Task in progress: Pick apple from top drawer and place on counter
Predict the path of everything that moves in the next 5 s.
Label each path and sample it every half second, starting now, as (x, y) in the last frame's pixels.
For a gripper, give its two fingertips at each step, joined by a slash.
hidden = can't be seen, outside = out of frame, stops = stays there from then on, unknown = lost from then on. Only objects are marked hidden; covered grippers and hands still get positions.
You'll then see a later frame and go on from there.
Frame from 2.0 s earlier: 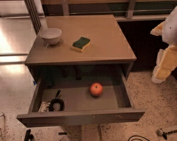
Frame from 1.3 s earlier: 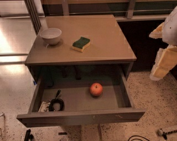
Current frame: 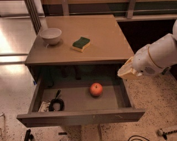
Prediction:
robot gripper: (118, 75)/(118, 72) (119, 76)/(119, 73) (115, 81)/(115, 78) (107, 87)/(109, 80) (100, 96)/(105, 79) (98, 103)/(105, 75) (94, 101)/(102, 78) (93, 101)/(101, 78) (93, 100)/(100, 77) (92, 98)/(99, 76) (91, 95)/(97, 78)

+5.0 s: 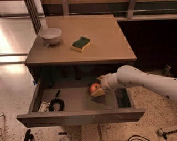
red apple: (96, 90) (96, 89) (97, 88) (93, 82) (89, 76) (87, 71) (87, 68) (93, 55) (101, 45) (102, 44) (103, 45)
robot gripper: (91, 95)/(97, 78) (91, 94)/(96, 79) (92, 93)/(96, 80) (87, 87)/(91, 75) (82, 80)/(87, 69) (79, 75)/(84, 65) (79, 72)/(84, 62) (85, 59)/(89, 49) (93, 48)/(97, 39) (95, 47)/(99, 38) (95, 47)/(99, 39)

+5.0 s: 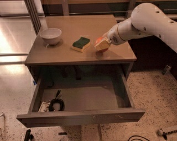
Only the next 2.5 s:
robot gripper: (95, 47)/(99, 39) (95, 48)/(99, 40) (95, 49)/(98, 40) (94, 50)/(100, 40) (94, 53)/(104, 37) (93, 55)/(106, 35)

